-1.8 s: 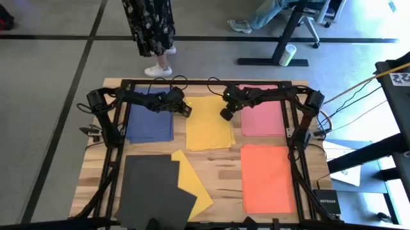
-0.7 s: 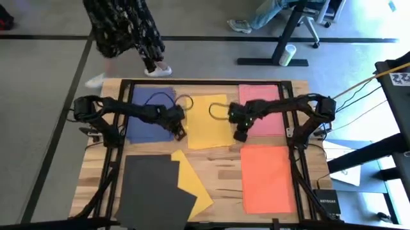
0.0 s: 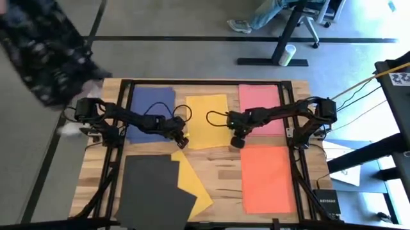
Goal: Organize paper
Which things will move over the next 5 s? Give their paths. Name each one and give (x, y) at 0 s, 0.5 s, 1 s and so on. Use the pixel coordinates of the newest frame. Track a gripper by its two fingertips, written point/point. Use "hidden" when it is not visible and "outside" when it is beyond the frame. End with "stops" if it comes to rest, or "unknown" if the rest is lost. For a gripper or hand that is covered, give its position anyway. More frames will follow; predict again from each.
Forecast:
left gripper: (183, 136)/(186, 134) (183, 136)/(186, 134) (183, 136)/(186, 134) (182, 136)/(184, 134) (177, 141)/(180, 138) (172, 154)/(175, 151) (168, 163)/(171, 160) (167, 166)/(170, 164) stops
right gripper: (232, 134)/(231, 132) (231, 135)/(230, 132) (231, 135)/(230, 132) (232, 136)/(231, 134) (233, 142)/(232, 140) (230, 168)/(227, 163) (219, 194)/(211, 184) (214, 199)/(206, 188) stops

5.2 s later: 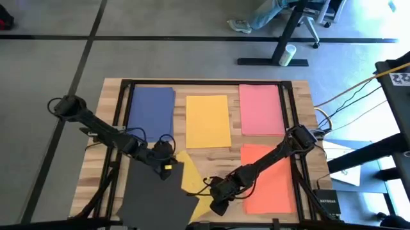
loose yellow paper sheet: (181, 187) (181, 187) (180, 187) (177, 184) (174, 179) (170, 175) stops
left gripper: (167, 168)/(169, 165) (167, 168)/(169, 165) (167, 168)/(169, 165) (164, 171)/(167, 168) (162, 175)/(164, 172) (159, 178)/(161, 176) (159, 181)/(161, 179) stops
right gripper: (213, 197)/(207, 186) (209, 195)/(206, 190) (207, 194)/(206, 191) (206, 189)/(205, 187) (206, 184)/(204, 182) (205, 178)/(204, 176) (205, 180)/(204, 177) (207, 183)/(204, 176) (208, 185)/(204, 175) (206, 183)/(203, 176) (205, 174)/(204, 172)

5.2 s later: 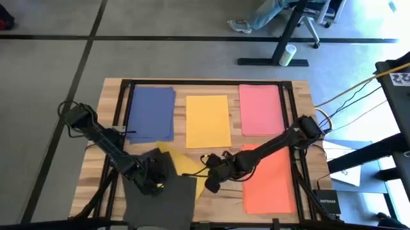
loose yellow paper sheet: (172, 174) (178, 166) (187, 146) (206, 111) (211, 128) (203, 125) (203, 123) (209, 119) stops
black paper sheet: (154, 185) (159, 185) (167, 180) stops
right gripper: (206, 170)/(204, 168) (206, 153)/(205, 151) (211, 127)/(210, 125) (229, 102)/(228, 100) (230, 122)/(229, 120) (227, 126)/(226, 124) (229, 132)/(228, 130) (232, 134)/(232, 131) (233, 137)/(233, 133) (232, 141)/(232, 135) (231, 140)/(231, 134)

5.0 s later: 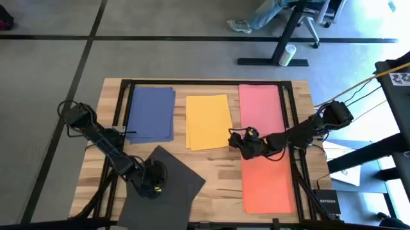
black paper sheet: (156, 203) (156, 203) (156, 203) (156, 203) (156, 203) (156, 203) (156, 203) (157, 201) (158, 198) (160, 195) (162, 193)
left gripper: (156, 187)/(158, 185) (156, 187)/(158, 185) (156, 187)/(158, 185) (157, 186)/(160, 183) (159, 185)/(162, 182) (161, 183)/(163, 181) (157, 187)/(159, 184) (149, 192)/(152, 190) (146, 193)/(148, 191) (137, 197)/(140, 195) (126, 203)/(129, 202)
right gripper: (231, 140)/(231, 134) (229, 139)/(229, 135) (229, 139)/(229, 135) (229, 144)/(228, 141) (222, 147)/(221, 145) (207, 149)/(207, 146) (206, 153)/(205, 150) (206, 162)/(205, 160) (205, 166)/(204, 164) stops

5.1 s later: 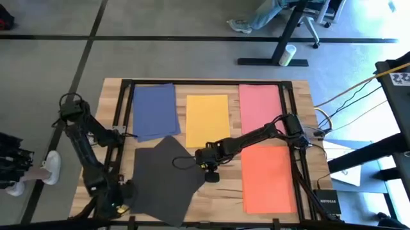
black paper sheet: (162, 192) (162, 192) (162, 192) (164, 191) (165, 190) (166, 188) (167, 187) (168, 188) (172, 187) stops
left gripper: (124, 204)/(127, 203) (125, 206)/(128, 205) (128, 205)/(131, 204) (131, 202)/(134, 201) (135, 195)/(138, 194) (137, 193)/(141, 192) (136, 202)/(139, 201) (135, 208)/(139, 207) (140, 209)/(143, 207) (137, 210)/(141, 209) (138, 213)/(142, 211)
right gripper: (205, 167)/(204, 164) (204, 166)/(203, 164) (204, 168)/(203, 165) (207, 181)/(206, 179) (210, 190)/(209, 187) (210, 188)/(210, 185) (209, 182)/(208, 179) stops

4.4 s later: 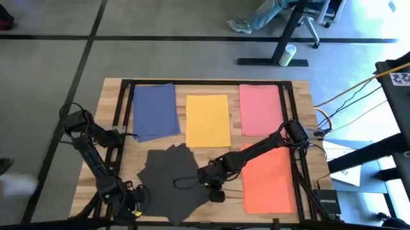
left gripper: (137, 210)/(140, 208) (138, 212)/(141, 211) (141, 212)/(144, 211) (145, 211)/(148, 210) (146, 211)/(149, 210) (147, 211)/(150, 210) (147, 211)/(150, 210) stops

